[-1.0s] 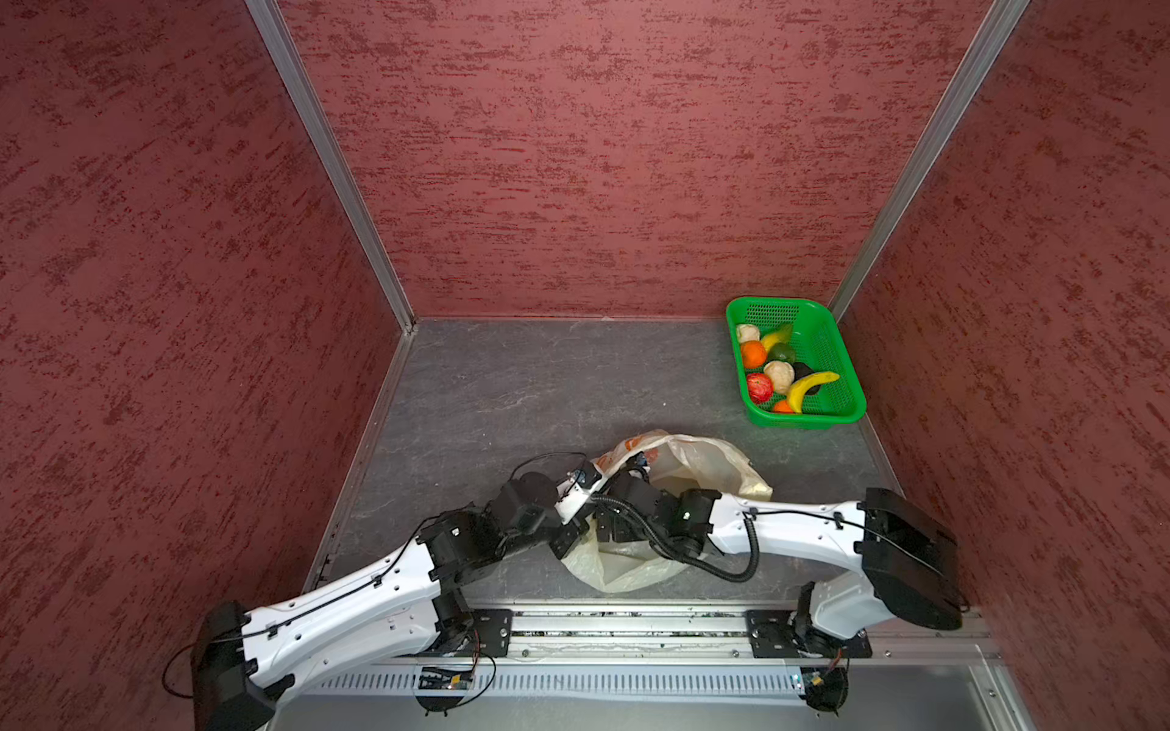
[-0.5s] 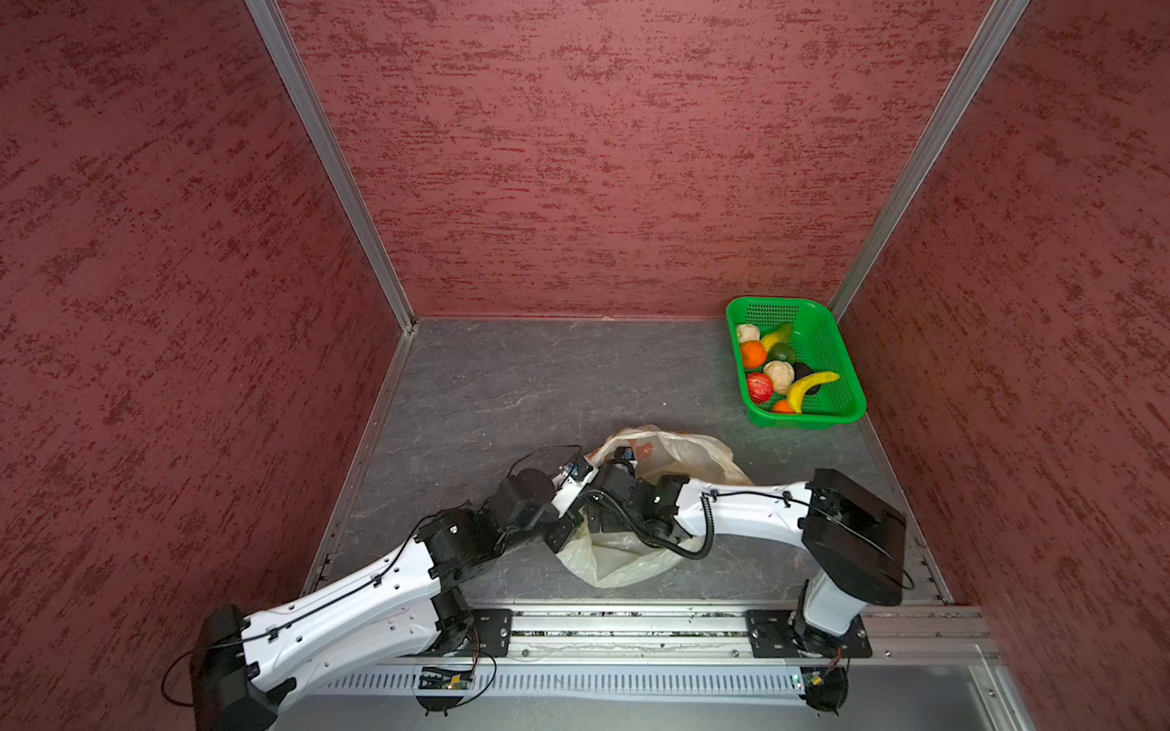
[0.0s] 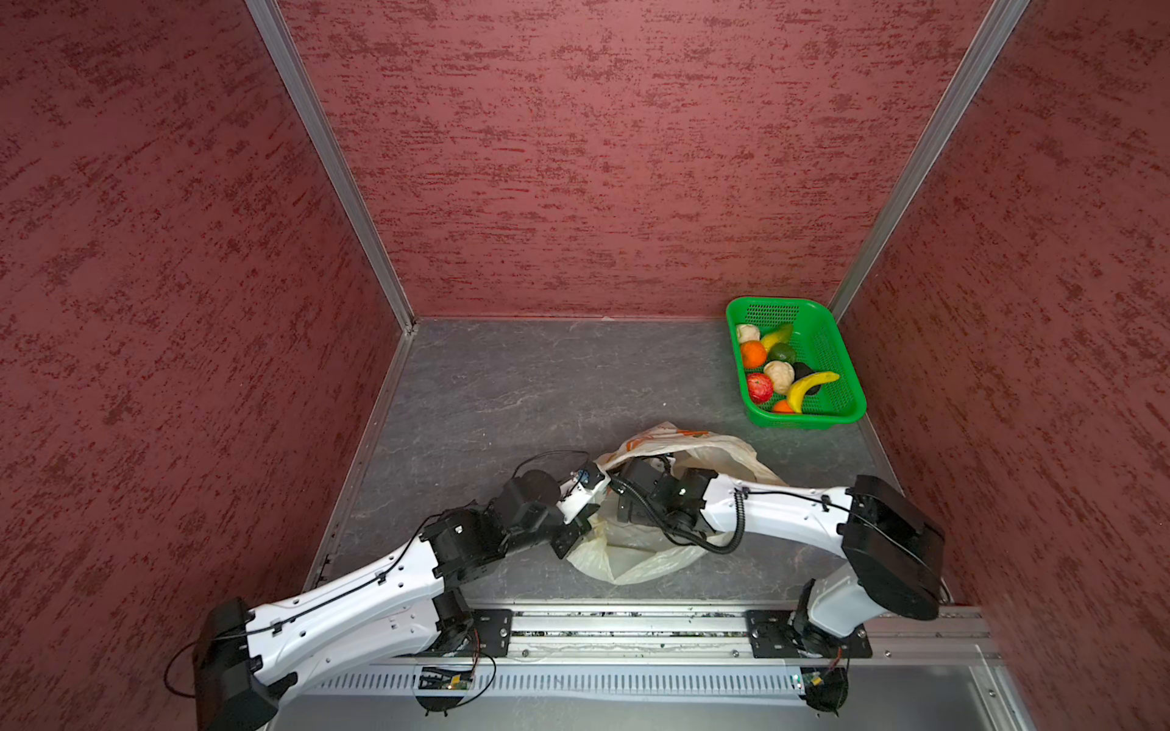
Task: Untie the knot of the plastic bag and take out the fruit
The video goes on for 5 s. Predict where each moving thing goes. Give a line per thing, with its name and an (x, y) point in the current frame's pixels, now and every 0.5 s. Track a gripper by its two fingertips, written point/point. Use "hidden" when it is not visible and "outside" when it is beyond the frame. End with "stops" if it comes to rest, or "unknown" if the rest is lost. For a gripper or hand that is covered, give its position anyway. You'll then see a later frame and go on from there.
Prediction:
red strawberry: hidden (645, 519) (646, 518) (644, 513) (642, 501) (645, 484) (689, 418) (757, 388) hidden hidden hidden
robot's right gripper: (624, 505)/(670, 510) (623, 498)/(668, 503) (628, 499)/(654, 501) (624, 492)/(649, 494) (621, 481)/(645, 482) (625, 467)/(648, 467) (684, 385)/(707, 393) (769, 340)/(791, 353) (786, 343)/(805, 355) (802, 328)/(833, 350) (787, 335)/(821, 358)

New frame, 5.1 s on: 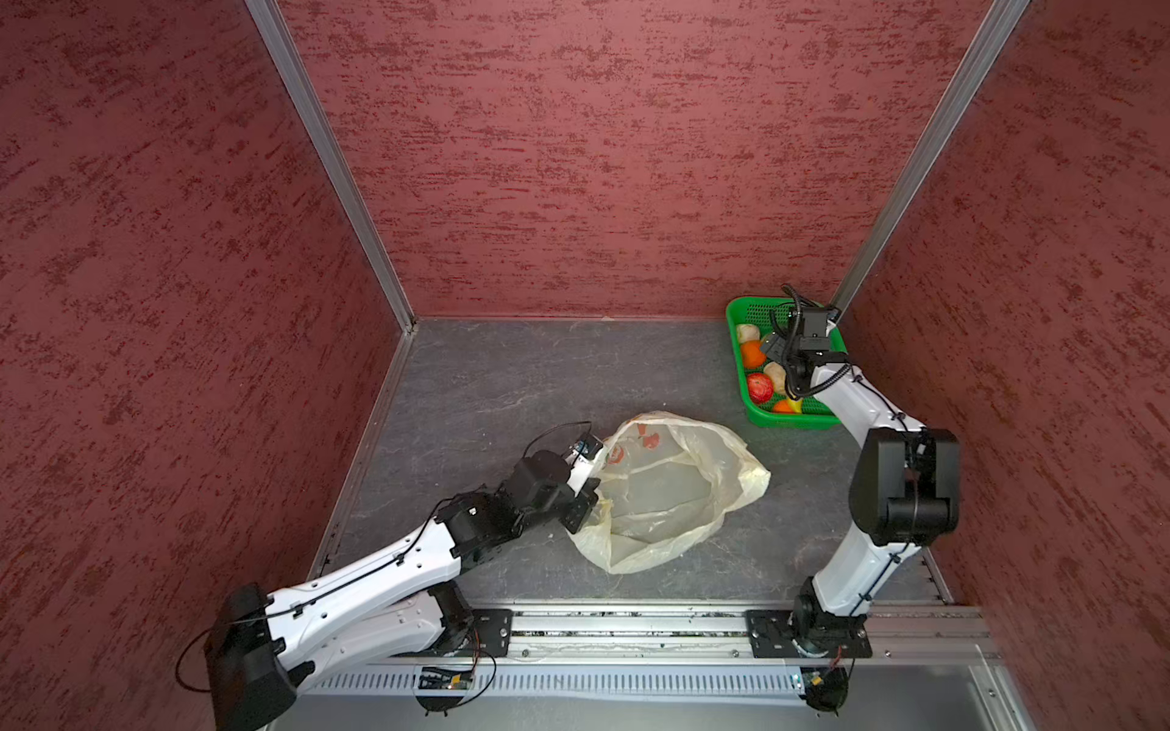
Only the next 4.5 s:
translucent plastic bag: (667, 490) (662, 475) (661, 437) (660, 399) (663, 375) stops
robot's left gripper: (598, 482)/(598, 482) (589, 461)/(589, 462) (580, 428)/(581, 428) (593, 389)/(594, 389) (580, 371)/(617, 388) (548, 401)/(588, 420) (482, 421)/(527, 426) (453, 413)/(497, 414) (460, 410)/(502, 411) (463, 410)/(506, 411)
robot's right gripper: (777, 339)/(812, 361) (753, 369)/(790, 393) (744, 411)/(781, 434) (726, 448)/(763, 469) (718, 451)/(756, 471) (710, 439)/(751, 450) (753, 415)/(797, 427) (764, 411)/(808, 420) (768, 405)/(812, 414) (769, 403)/(813, 412)

